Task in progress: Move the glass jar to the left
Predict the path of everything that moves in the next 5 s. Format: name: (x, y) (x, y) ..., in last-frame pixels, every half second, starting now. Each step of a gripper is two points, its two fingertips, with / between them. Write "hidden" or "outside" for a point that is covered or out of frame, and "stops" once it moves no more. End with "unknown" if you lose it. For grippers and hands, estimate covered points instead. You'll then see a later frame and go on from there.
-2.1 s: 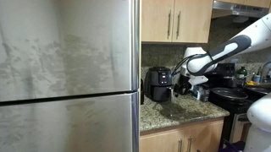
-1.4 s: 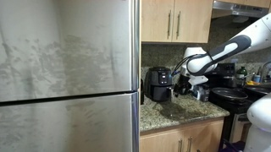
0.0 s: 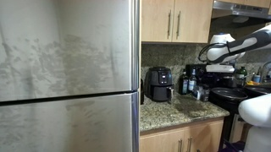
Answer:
gripper: (214, 82)/(201, 82) (217, 80)/(205, 79) (216, 82)/(205, 80) (215, 83)/(205, 81) (216, 82)/(206, 80) (214, 84)/(203, 82) (212, 85)/(202, 84) (214, 86)/(203, 85) (213, 86)/(203, 85) (211, 88)/(201, 87) (210, 89)/(204, 88)

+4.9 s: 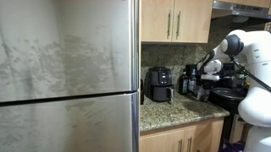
glass jar: (205, 93) (205, 94) (207, 91) (208, 90) (199, 88) (186, 86) (172, 84) (166, 90) (161, 96) (158, 98) (153, 100)
gripper: (211, 89)/(204, 88) (210, 89)/(204, 89) (212, 84)/(206, 84) (214, 82)/(208, 82) (204, 82)/(199, 81) (200, 78)/(196, 77) (176, 74)/(172, 74) (172, 76)/(169, 77) (161, 86)/(157, 87) (160, 88)/(156, 90) (154, 91)/(150, 93)

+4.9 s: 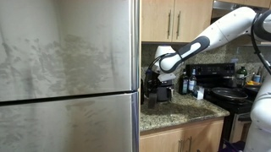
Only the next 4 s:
glass jar: (152, 100) (153, 101) (156, 102) (154, 103) (151, 105) (149, 106) (146, 107) stops
gripper: (155, 91)/(150, 92) (156, 93)/(151, 94) (157, 93)/(153, 94) (155, 94)/(151, 95) (153, 91)/(149, 93) (151, 96)/(147, 98) (148, 98)/(144, 100) (148, 97)/(143, 100) (150, 90)/(142, 93)

